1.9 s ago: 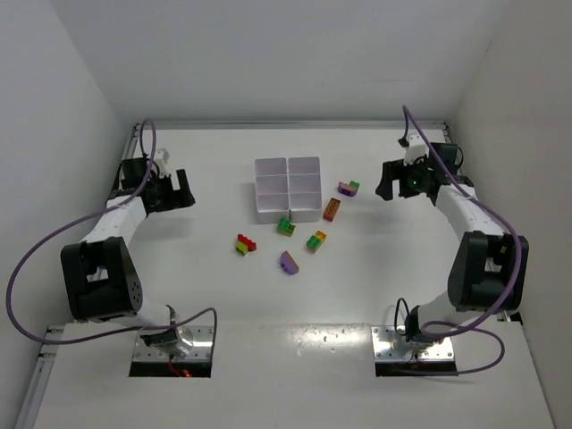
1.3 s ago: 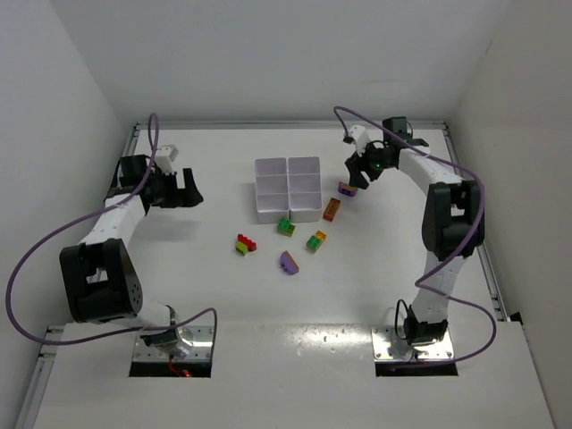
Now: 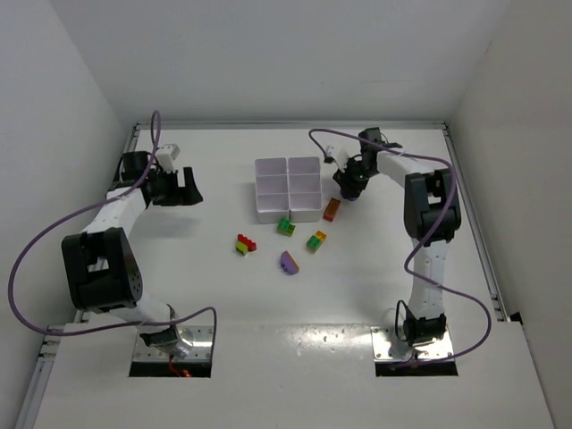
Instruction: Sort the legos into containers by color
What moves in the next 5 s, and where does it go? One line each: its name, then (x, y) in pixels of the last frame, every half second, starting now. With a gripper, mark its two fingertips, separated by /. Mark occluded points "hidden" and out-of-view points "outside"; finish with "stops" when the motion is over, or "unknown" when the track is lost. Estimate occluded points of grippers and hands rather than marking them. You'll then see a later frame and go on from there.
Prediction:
purple curved brick: (349, 192) (361, 170) (324, 166) (282, 152) (278, 154) (276, 153) (274, 150) stops
small green brick: hidden hidden (324, 173) (281, 160) (275, 163) hidden hidden hidden hidden (274, 162) (271, 163)
robot's left gripper: (179, 198)/(202, 199) (189, 189)/(216, 193) (221, 188)/(246, 192) (249, 171)/(274, 168) (249, 157)/(275, 153) (256, 161)/(280, 157) (260, 162)/(277, 160) (261, 162)/(277, 160) (264, 162)/(274, 161) (265, 166)/(275, 165) (265, 169)/(275, 168)
robot's right gripper: (344, 196)/(348, 187) (351, 165)/(360, 162) (319, 160)/(327, 170) (279, 146)/(285, 159) (271, 153)/(277, 166) (271, 150)/(276, 163) (269, 146)/(274, 159) (266, 146)/(272, 160) (265, 147)/(270, 161) (263, 147)/(274, 167) (272, 145)/(276, 152)

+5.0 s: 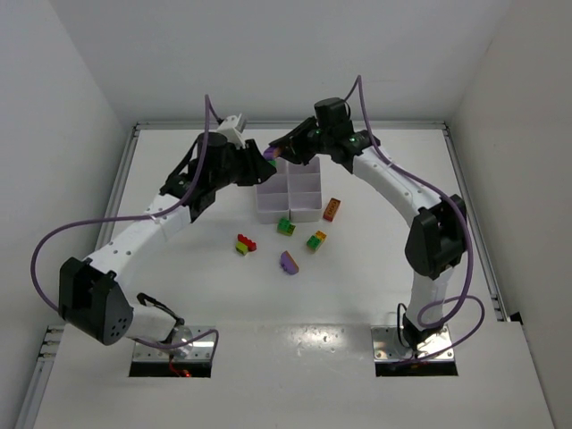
purple curved brick: (272, 154) (295, 155) (368, 181) (377, 196) (382, 205) stops
small green brick: (271, 163) (258, 171) hidden hidden hidden (200, 215) stops
robot's left gripper: (265, 169)/(275, 168) (251, 175)/(261, 176) (205, 202)/(216, 203) (204, 198)/(214, 199) (202, 206)/(213, 207) (200, 210)/(220, 211) (213, 195)/(231, 200) stops
robot's right gripper: (272, 145)/(276, 152) (299, 144)/(302, 151) (367, 173)/(375, 173) (376, 201)/(383, 200) (376, 199)/(382, 197) (365, 197)/(379, 193) (351, 204)/(352, 186) (337, 207)/(329, 188) (341, 213)/(330, 196) (340, 215)/(328, 198) (339, 217)/(326, 201)

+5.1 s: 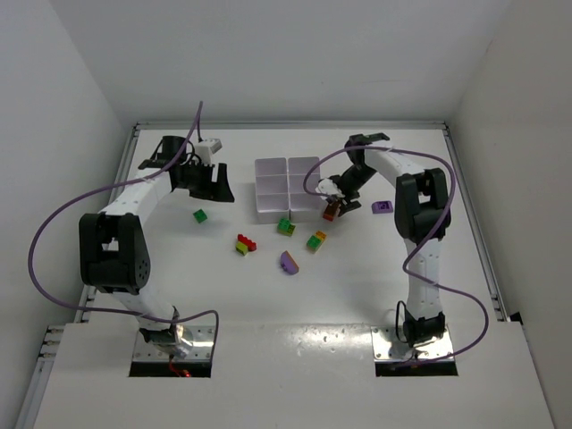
flat orange-brown plate: (332, 208) (338, 210) (345, 213) (318, 201) (293, 199) (290, 197) (290, 194) (306, 172) (341, 154) (361, 159) (369, 168)
long red brick: (331, 211) (338, 213) (345, 215) (315, 206) (290, 203) (288, 202) (285, 202) (278, 200) (243, 182) (216, 190) (215, 185)
robot's left gripper: (217, 196)/(234, 199) (215, 196)/(232, 199) (215, 212)/(232, 217) (238, 201)/(250, 212) (270, 204)/(278, 215) (284, 196)/(290, 208) (285, 197)/(289, 202) (280, 203)/(285, 208) (232, 165)/(241, 168) (208, 189)/(218, 189) (210, 183)/(220, 183)
robot's right gripper: (339, 217)/(326, 201) (336, 214)/(330, 208) (350, 217)/(345, 209) (312, 205)/(310, 200) (293, 201)/(290, 197) (290, 201)/(288, 198) (290, 199)/(287, 195) (311, 170)/(309, 167) (344, 152)/(350, 150) (363, 161)/(370, 159) (367, 172)/(374, 170)

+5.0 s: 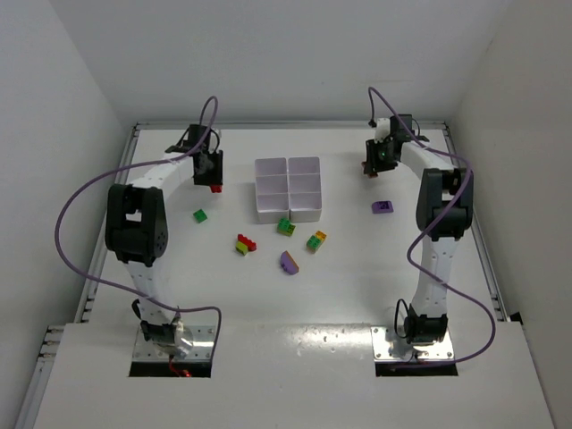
long red brick: (215, 184) (212, 197) (211, 204) hidden hidden (211, 206) (211, 206) (211, 206) hidden hidden (211, 206)
long red brick: (247, 242) (247, 242) (247, 242) (247, 242) (247, 242) (247, 242) (247, 242) (252, 237) (266, 221) (270, 216) (273, 214)
small lime brick: (241, 248) (241, 248) (241, 248) hidden hidden hidden hidden hidden (265, 226) (267, 224) (269, 221)
robot's left gripper: (210, 184)/(220, 184) (208, 190)/(220, 190) (207, 191)/(227, 190) (227, 211)/(245, 219) (229, 243)/(248, 251) (230, 252)/(249, 259) (235, 246)/(252, 253) (241, 246)/(249, 250) (256, 228)/(263, 232) (271, 220)/(271, 222) (272, 222)/(271, 224)
robot's right gripper: (367, 172)/(374, 171) (367, 174)/(374, 173) (362, 180)/(376, 178) (359, 166)/(374, 160) (360, 185)/(375, 180) (364, 183)/(380, 177) (363, 183)/(377, 178) (362, 184)/(376, 179) (339, 182)/(347, 175) (308, 201)/(307, 179) (293, 219)/(285, 192)

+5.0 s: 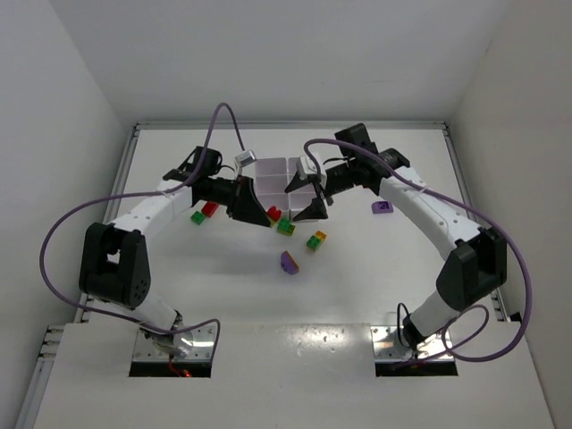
long red brick: (273, 214) (276, 216) (268, 198) (258, 175) (248, 151) (236, 162) (223, 188) (224, 199) (228, 208) stops
small lime brick: (269, 221) (271, 223) (258, 221) (241, 218) (224, 215) hidden hidden hidden hidden (197, 255) (197, 255)
robot's left gripper: (272, 222)/(271, 224) (275, 225)/(273, 226) (274, 228)/(273, 229) (268, 243)/(266, 244) (233, 222)/(238, 226) (193, 220)/(202, 225) (191, 238)/(198, 245) (191, 252)/(197, 259) (188, 249)/(194, 256) (186, 250)/(196, 260) (184, 228)/(198, 241)
robot's right gripper: (293, 219)/(285, 192) (282, 226)/(272, 203) (278, 224)/(272, 212) (282, 210)/(278, 198) (263, 174)/(264, 162) (215, 167)/(219, 159) (219, 195)/(223, 188) (224, 203)/(228, 196) (225, 208)/(230, 201) (225, 213)/(231, 203) (221, 209)/(230, 195)

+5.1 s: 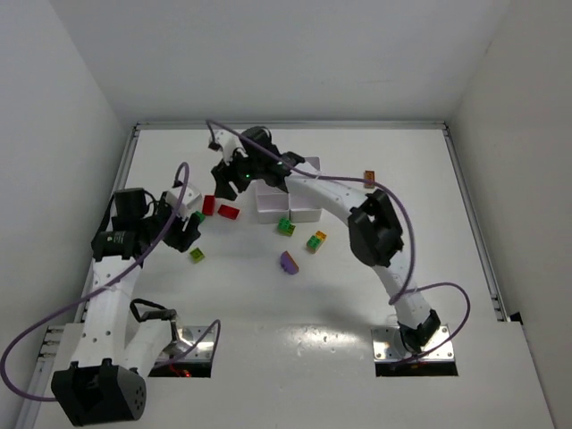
small green brick: (314, 242) (314, 242) (314, 242) (314, 242) (316, 238) (318, 234) (321, 230) (316, 219) (315, 214) (313, 205) (303, 189)
yellow brick with black stripes: (317, 240) (317, 240) (317, 240) (317, 240) (320, 237) (323, 233) (327, 229) (324, 219) (324, 215) (326, 217) (328, 223)
robot's left gripper: (185, 220)/(200, 234) (238, 236)/(242, 254) (266, 245)/(270, 264) (300, 235)/(307, 247) (309, 238)/(318, 248) (312, 241)/(319, 248) (316, 237)/(322, 243) (314, 216)/(314, 219) (319, 218)/(317, 221) (319, 214)/(317, 217) (289, 172)/(289, 175)
robot's right gripper: (217, 194)/(226, 179) (307, 192)/(318, 175) (344, 220)/(358, 204) (348, 224)/(363, 212) (359, 219)/(376, 210) (362, 218)/(379, 210) (353, 221)/(364, 214) (343, 217)/(343, 209) (331, 218)/(329, 209) (327, 215)/(326, 211) (337, 233)/(338, 229)

